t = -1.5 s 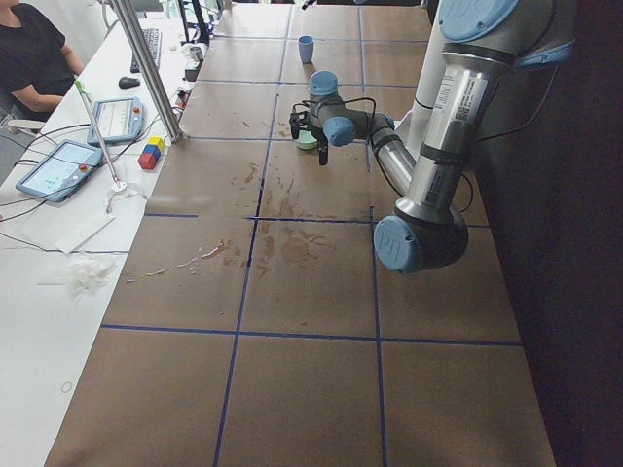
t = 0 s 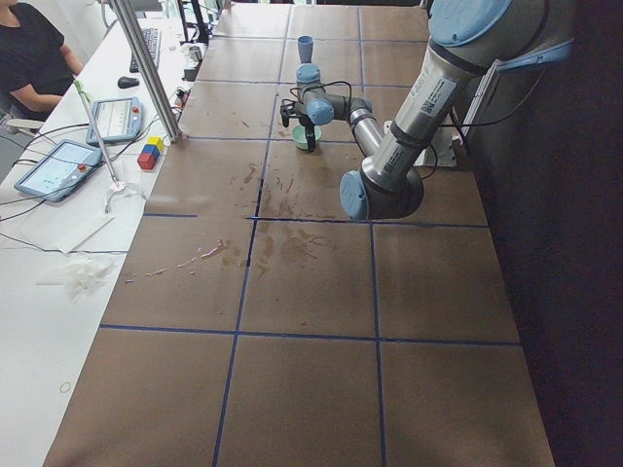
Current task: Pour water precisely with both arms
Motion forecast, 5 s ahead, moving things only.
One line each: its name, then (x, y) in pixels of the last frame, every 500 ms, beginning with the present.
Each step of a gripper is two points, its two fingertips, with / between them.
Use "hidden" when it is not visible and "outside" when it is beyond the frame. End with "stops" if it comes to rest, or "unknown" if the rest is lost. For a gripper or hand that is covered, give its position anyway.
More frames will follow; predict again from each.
light green bowl: (307, 138) (307, 138) (307, 138) (302, 145) (294, 156) (286, 166) hidden hidden hidden hidden hidden
robot's left gripper: (312, 152)/(309, 136) (312, 152)/(310, 139) (311, 147)/(311, 146) (308, 145)/(308, 144) (301, 149)/(301, 149) (292, 170)/(292, 169) (284, 199)/(284, 198) (287, 235)/(287, 234) (295, 265)/(296, 264) (297, 270)/(297, 269) (297, 274)/(297, 273)

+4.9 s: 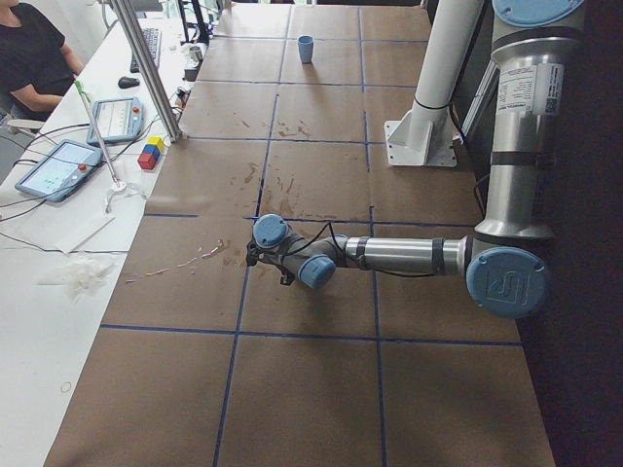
robot's left gripper: (297, 273)/(297, 272) (297, 277)/(297, 276) (295, 285)/(298, 270) (280, 287)/(285, 259) (259, 287)/(266, 257) (261, 301)/(268, 269) (271, 322)/(279, 289) (278, 319)/(285, 286) (289, 316)/(295, 281) (290, 318)/(295, 284) (298, 327)/(303, 292)

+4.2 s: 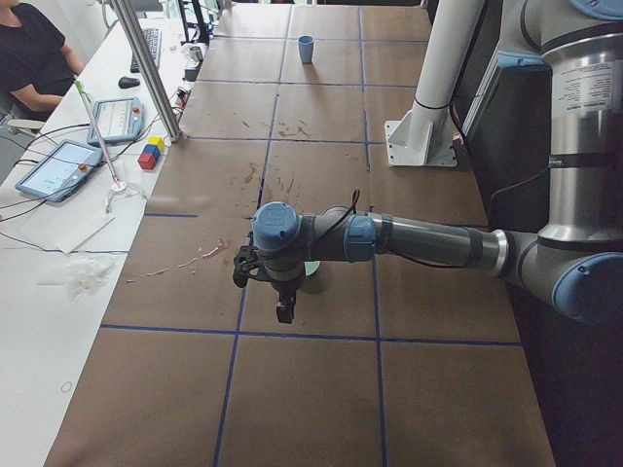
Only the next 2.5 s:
robot's left gripper: (290, 316)/(296, 282) (292, 320)/(297, 286) (301, 329)/(305, 294) stops

